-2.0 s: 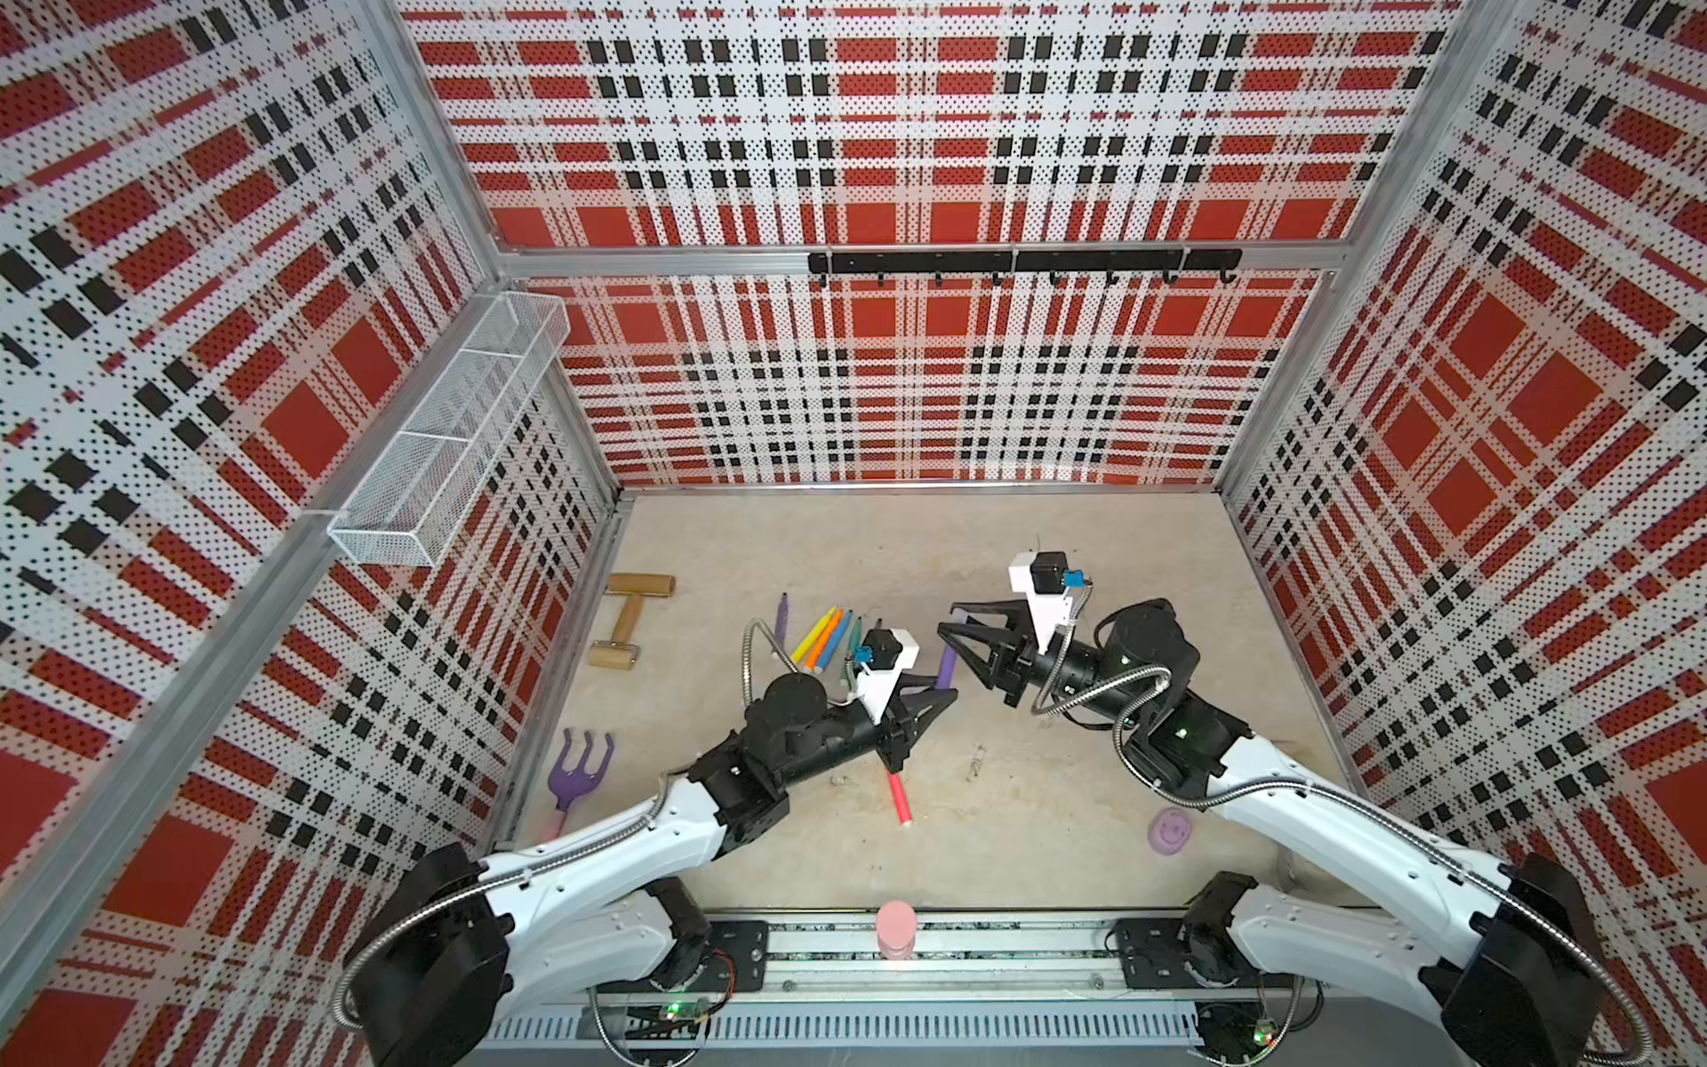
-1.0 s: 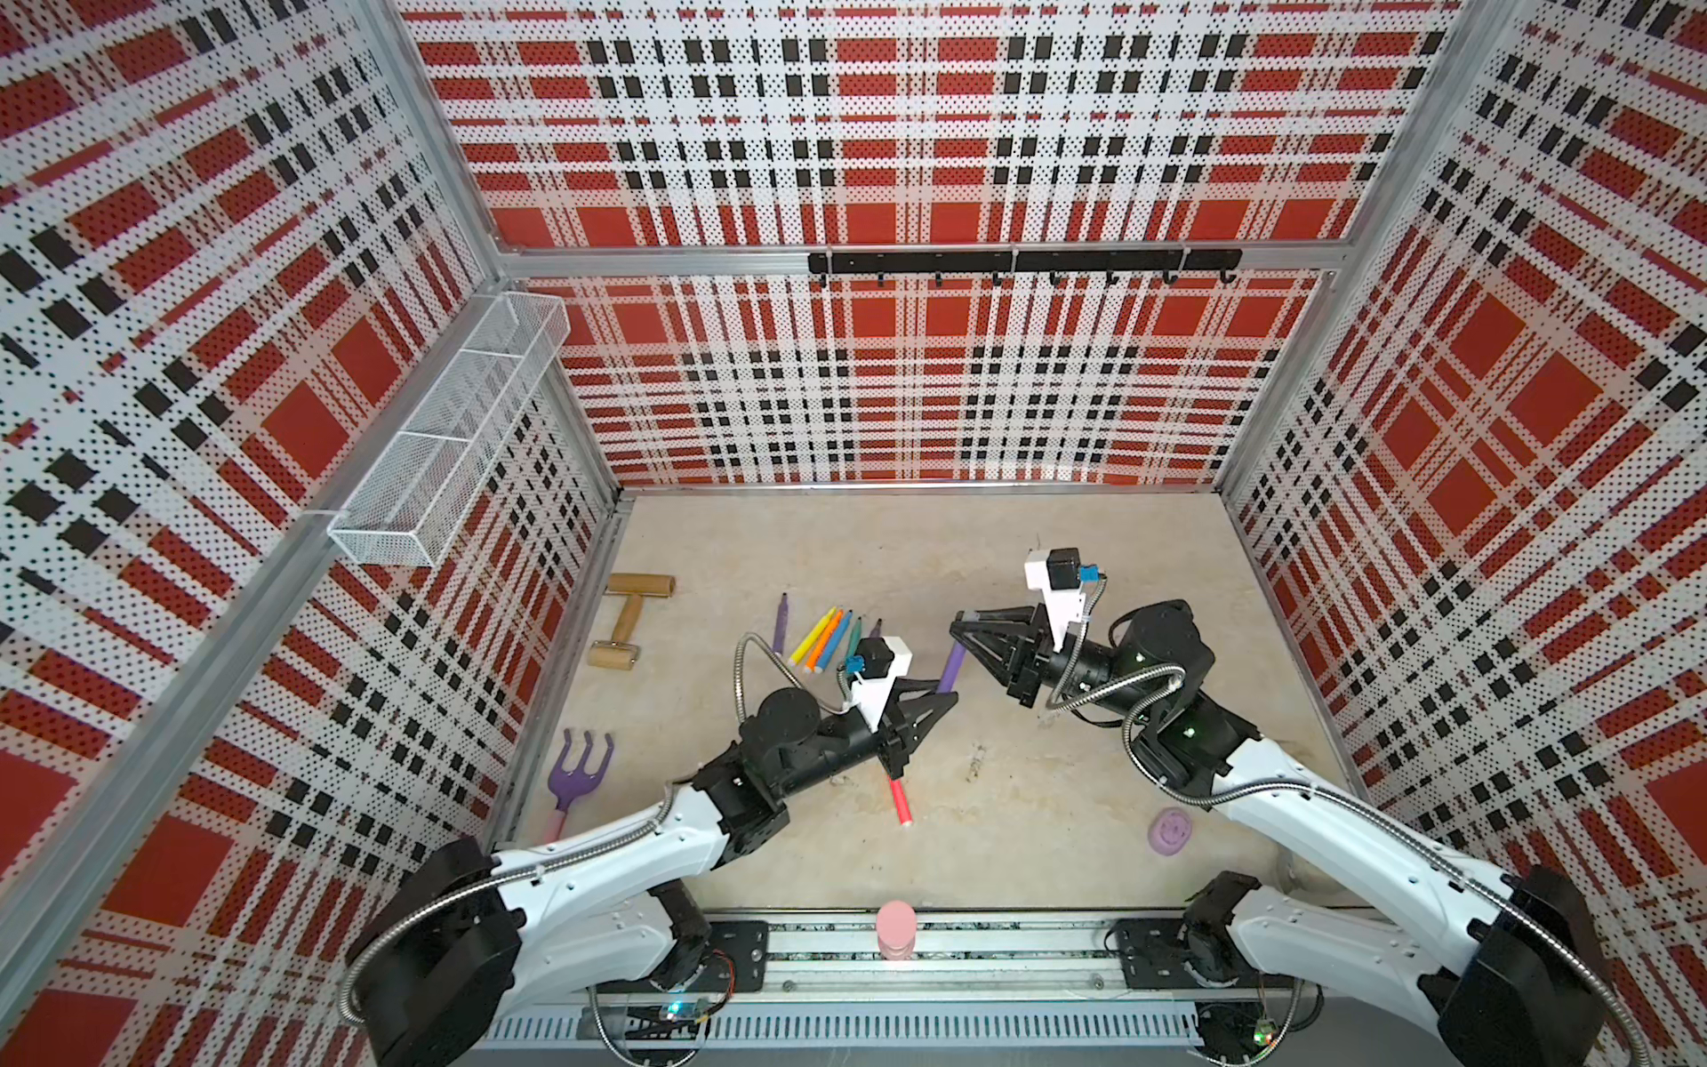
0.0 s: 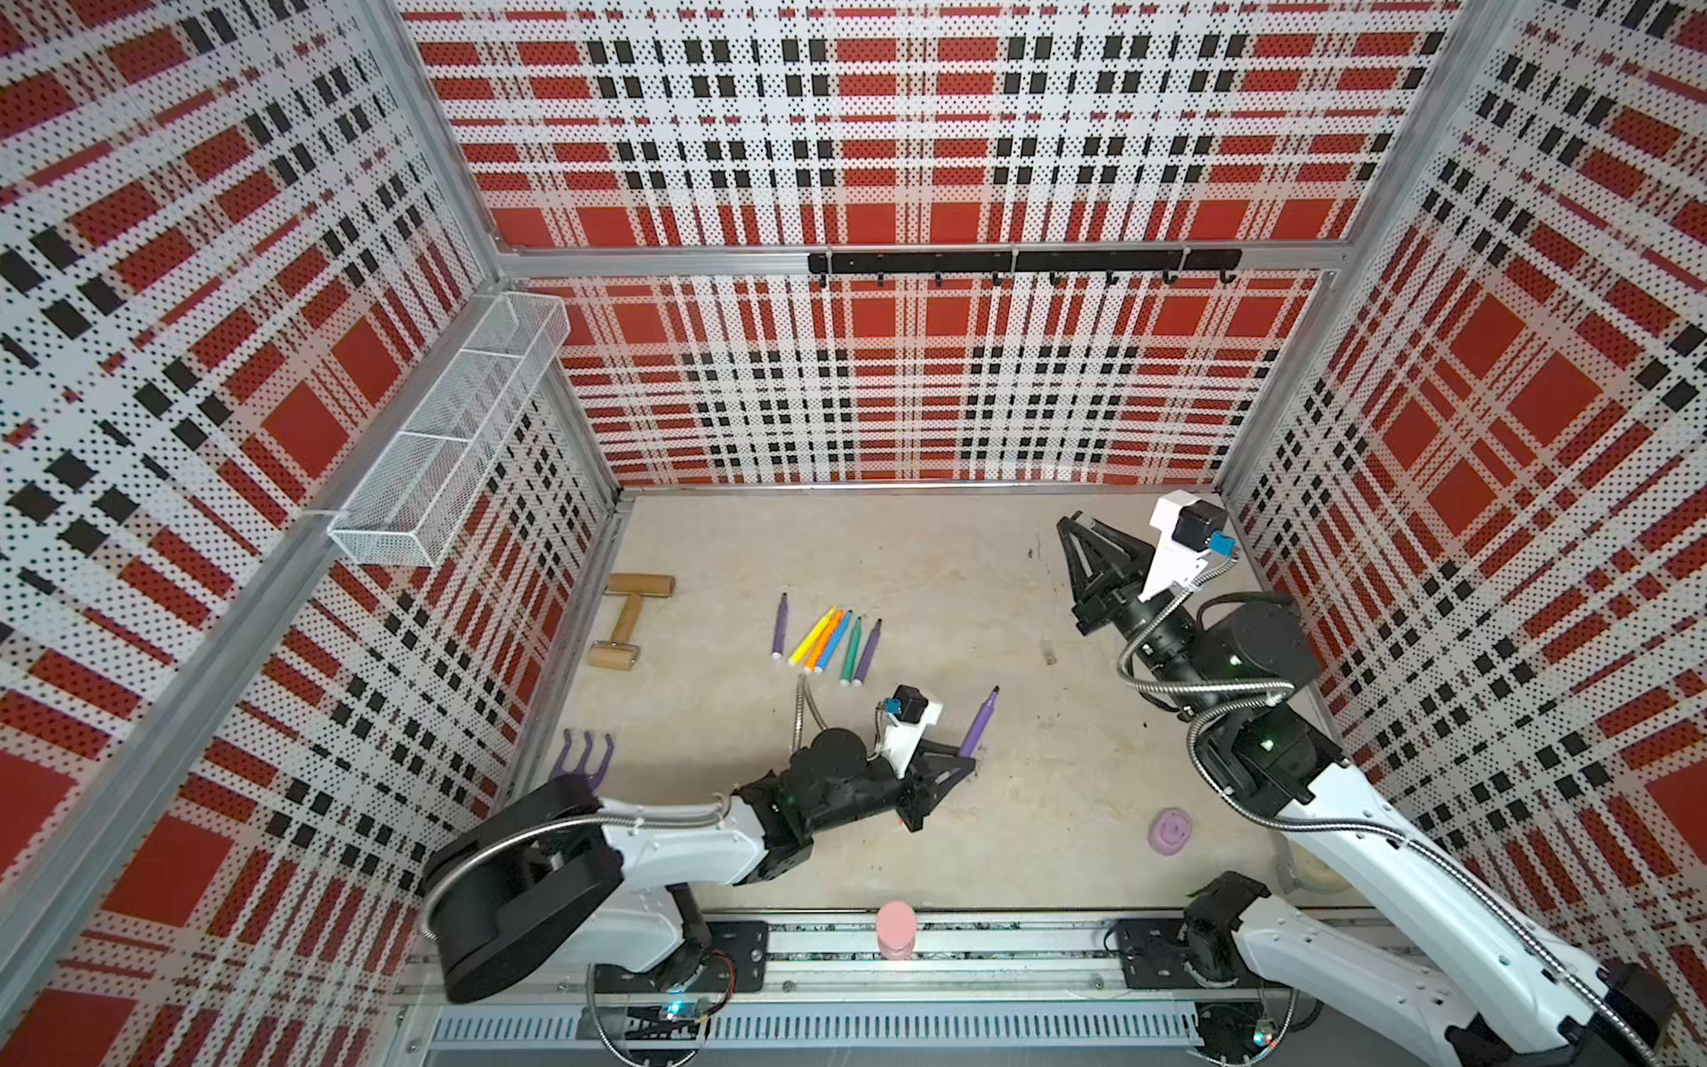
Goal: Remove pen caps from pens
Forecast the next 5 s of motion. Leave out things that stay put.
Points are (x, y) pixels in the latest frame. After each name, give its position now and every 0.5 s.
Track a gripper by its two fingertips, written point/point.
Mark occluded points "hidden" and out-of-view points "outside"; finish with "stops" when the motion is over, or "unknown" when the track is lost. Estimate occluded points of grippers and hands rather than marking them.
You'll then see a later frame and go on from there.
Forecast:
purple pen: (979, 723) (893, 638) (880, 646) (880, 647) (880, 648) (876, 647) (875, 622) (848, 579) hidden hidden hidden
robot's left gripper: (965, 755)/(972, 763) (892, 673)/(901, 680) (875, 678)/(885, 684) (875, 682)/(884, 688) (874, 682)/(884, 688) (874, 682)/(883, 688) (865, 657)/(875, 661) (833, 617)/(844, 619) (793, 591)/(803, 594) (792, 604)/(802, 607) (791, 611)/(806, 615)
robot's right gripper: (1062, 521)/(1072, 517) (1089, 614)/(1099, 613) (1108, 638)/(1118, 637) (1108, 622)/(1118, 621) (1106, 627)/(1118, 626) (1101, 625)/(1119, 622) (1106, 596)/(1127, 595) (1081, 567)/(1109, 563) (1061, 578)/(1090, 572) stops

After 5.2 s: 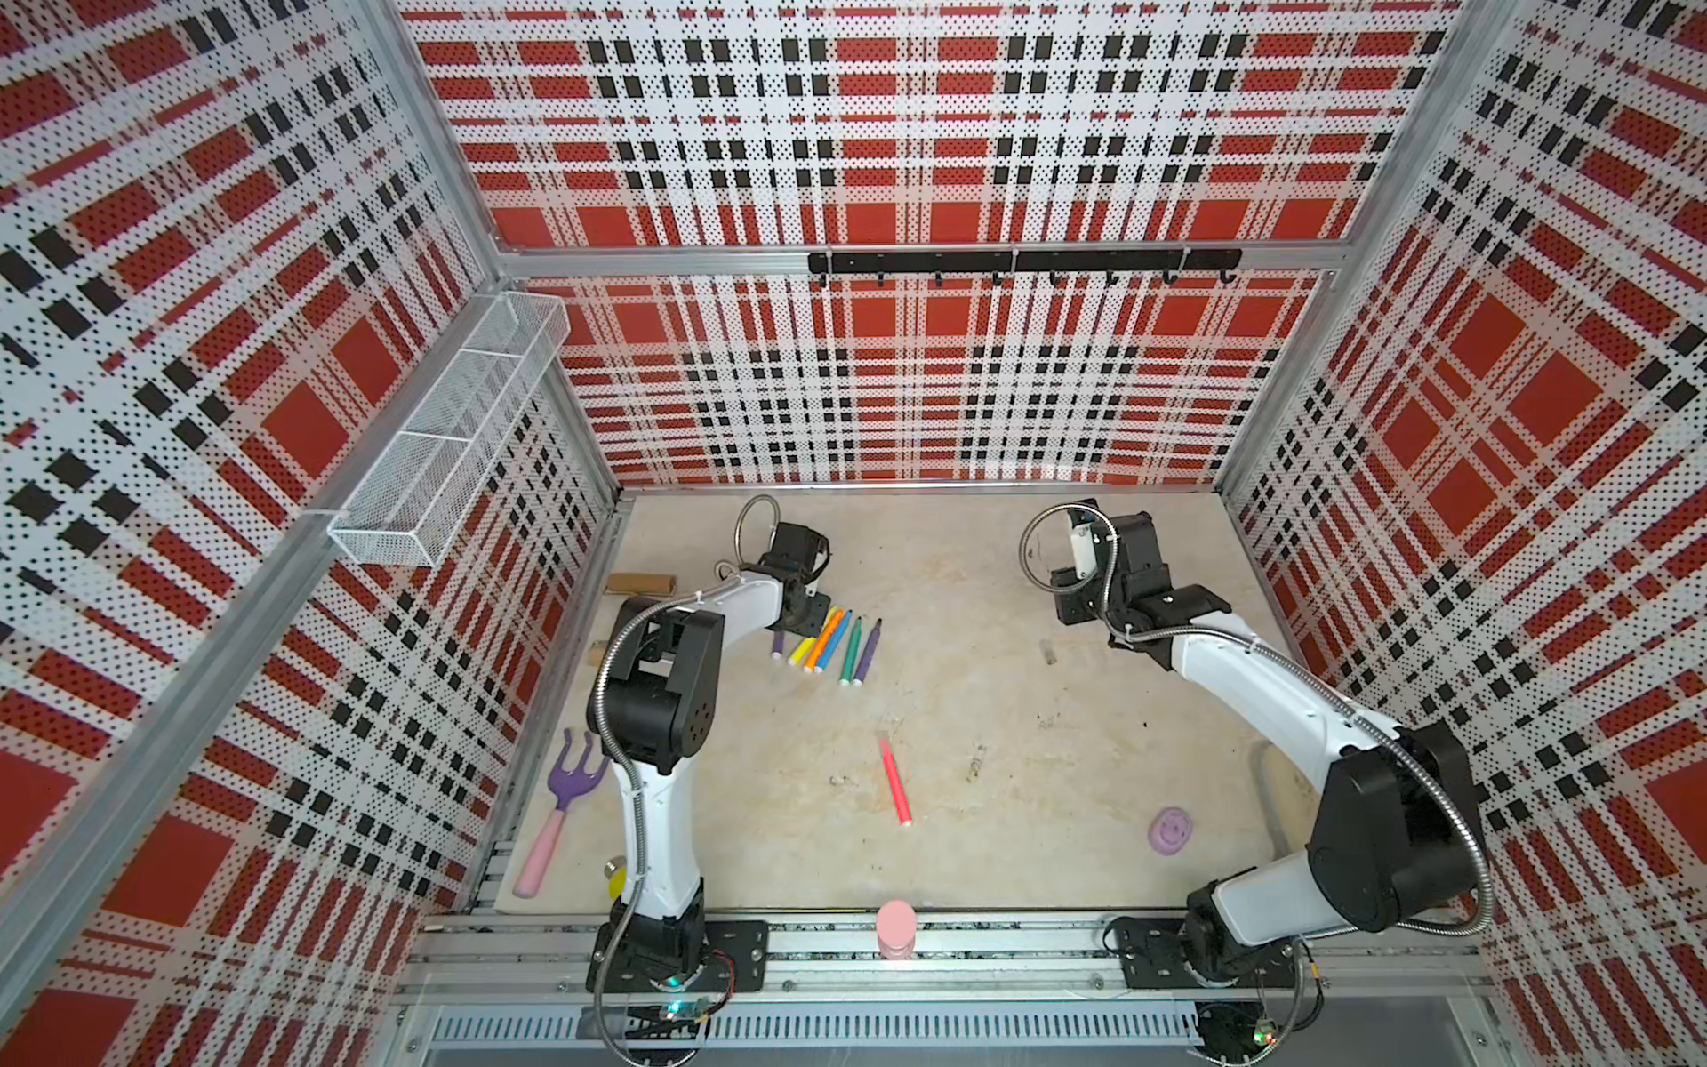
pink-red pen: (896, 782) (896, 782) (896, 782) (896, 782) (900, 784) (918, 792) (918, 792) (918, 792) (930, 792) (951, 743) (983, 658)
robot's left gripper: (791, 612)/(809, 617) (785, 544)/(813, 549) (757, 567)/(802, 569) (769, 579)/(817, 586) (765, 581)/(816, 589) (766, 582)/(818, 591) (771, 590)/(826, 600) (764, 590)/(824, 602) (757, 591)/(823, 603) (743, 596)/(822, 612) (791, 617)/(863, 654)
robot's right gripper: (1052, 584)/(1082, 578) (1003, 603)/(1037, 592) (895, 737)/(928, 713) (866, 734)/(894, 713) (877, 735)/(894, 723) (889, 732)/(890, 731) (879, 713)/(904, 696) (893, 741)/(920, 724) (900, 752)/(911, 745) (911, 720)/(919, 715) (963, 597)/(971, 593)

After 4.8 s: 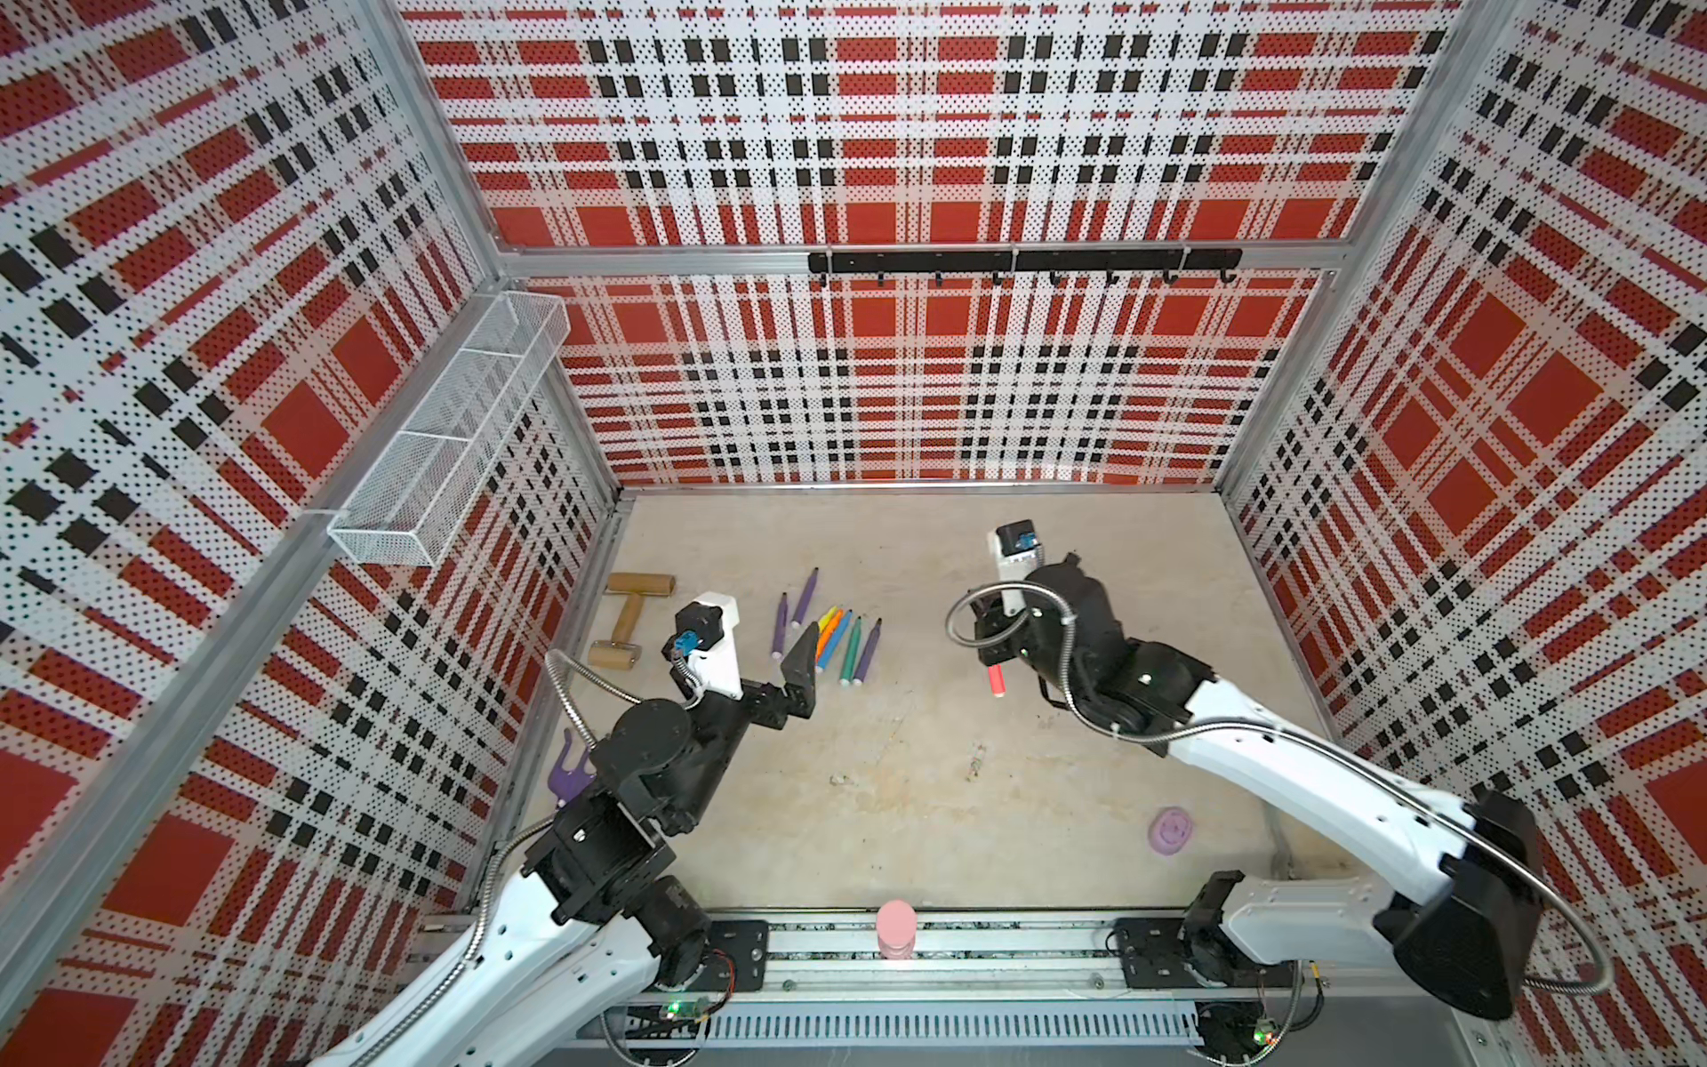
pink-red pen: (992, 659) (968, 656) (950, 667) (944, 667) (942, 664) (933, 649) (933, 646) (943, 657) (950, 663) (965, 667) (976, 670)
robot's left gripper: (737, 609)/(817, 627) (884, 653)/(933, 712) (925, 665)/(960, 721) (940, 666)/(970, 715) (957, 677)/(969, 697) (951, 683)/(957, 693) (943, 673)/(950, 682) (955, 684)/(962, 694) (957, 681)/(964, 690) (966, 687)/(973, 697) (979, 695)/(986, 704)
robot's right gripper: (967, 599)/(976, 596) (949, 606)/(955, 599) (941, 617)/(945, 610) (942, 617)/(945, 609) (942, 622)/(945, 615) (949, 623)/(953, 615) (940, 640)/(952, 615) (936, 630)/(943, 615) (947, 625)/(951, 618) (974, 630)/(979, 623) (977, 631)/(982, 624)

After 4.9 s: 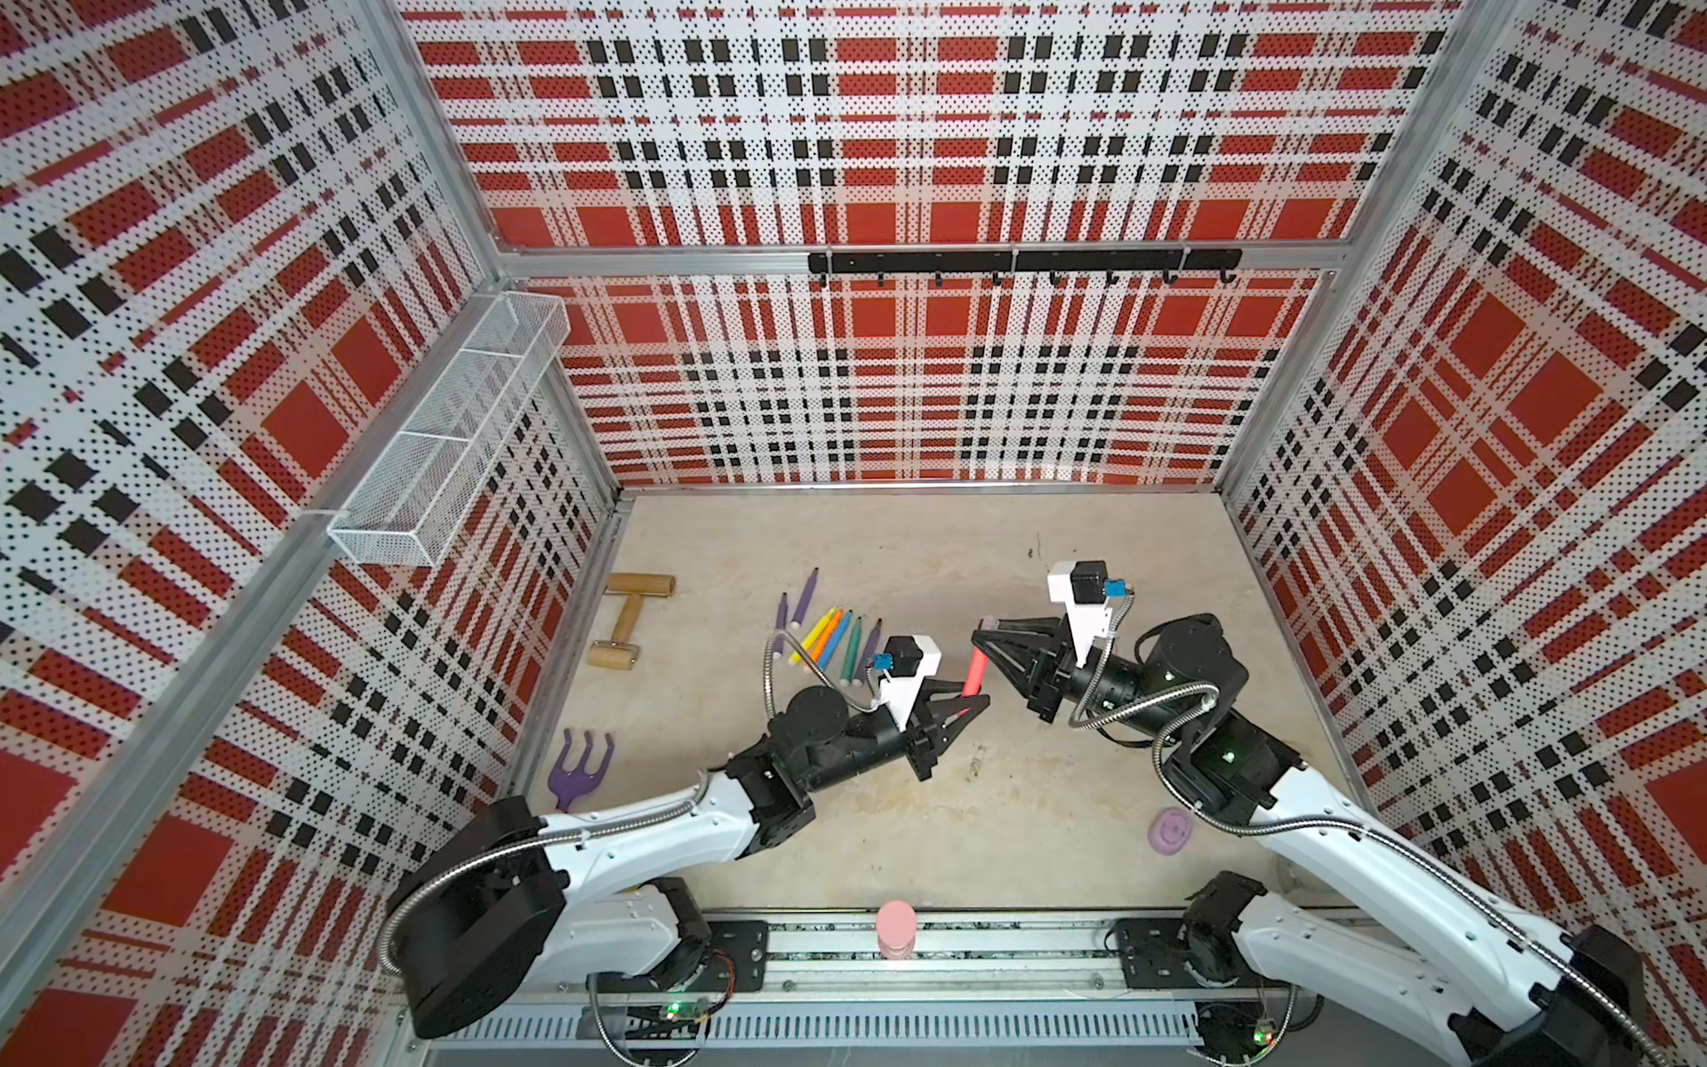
pink-red pen: (976, 670) (975, 666) (971, 694) (945, 711) (895, 661) (871, 657) (844, 643) (782, 605) (745, 586) (748, 596) (750, 603)
translucent pink pen cap: (987, 630) (984, 624) (1043, 569) (1139, 499) hidden hidden hidden hidden hidden hidden hidden
robot's left gripper: (977, 693)/(984, 702) (982, 694)/(989, 703) (974, 747)/(981, 754) (955, 745)/(962, 752) (879, 672)/(888, 678) (874, 685)/(882, 690) (864, 685)/(873, 690) (798, 639)/(809, 641) (730, 635)/(740, 633) (748, 613)/(758, 612) (753, 628)/(763, 627)
robot's right gripper: (977, 630)/(982, 623) (980, 625)/(985, 619) (1025, 535)/(1028, 527) (1119, 459)/(1130, 456) (1147, 605)/(1157, 606) (1154, 629)/(1163, 631) (1144, 648)/(1153, 649) (1137, 634)/(1159, 637) (1122, 588)/(1155, 590) (1110, 582)/(1154, 582) (1108, 580)/(1155, 580)

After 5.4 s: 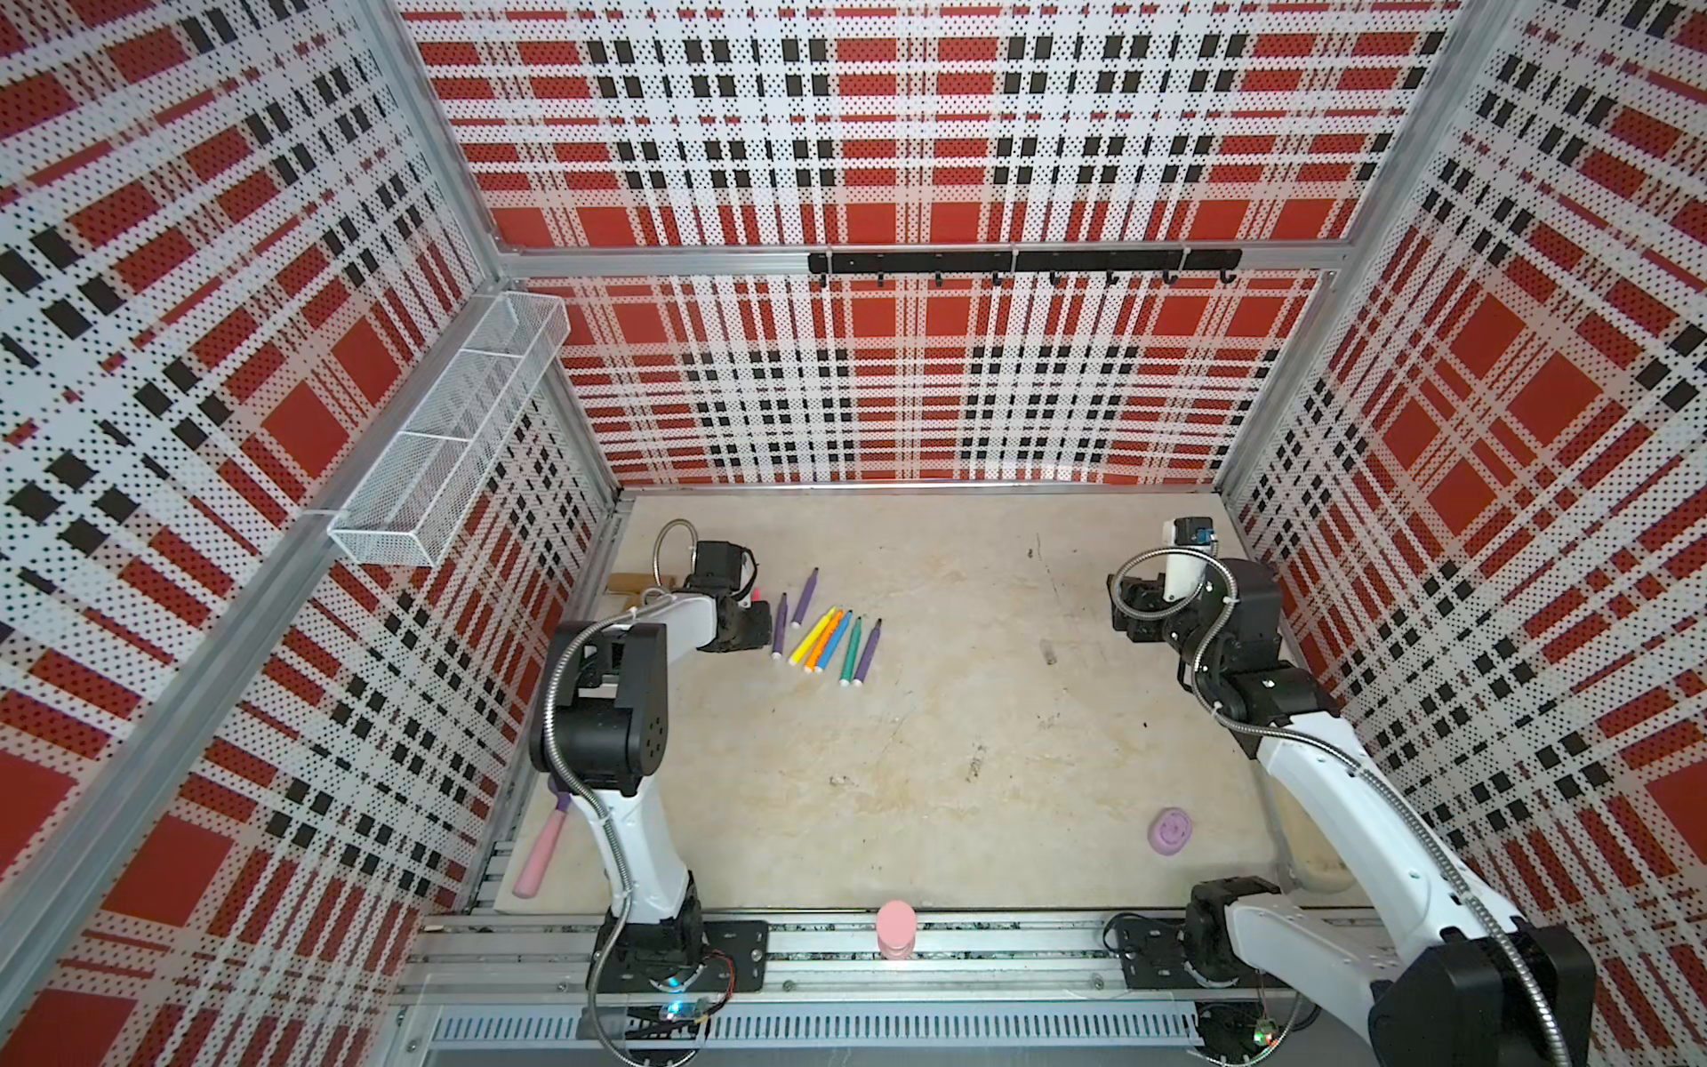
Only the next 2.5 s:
robot's left gripper: (745, 634)/(759, 633) (729, 638)/(769, 634) (639, 606)/(711, 590) (634, 657)/(703, 640) (667, 619)/(733, 613) (667, 622)/(732, 614)
robot's right gripper: (1109, 579)/(1157, 579) (1109, 581)/(1158, 581) (1107, 596)/(1174, 599) (1132, 635)/(1206, 639) (1132, 632)/(1199, 635) (1127, 619)/(1193, 622)

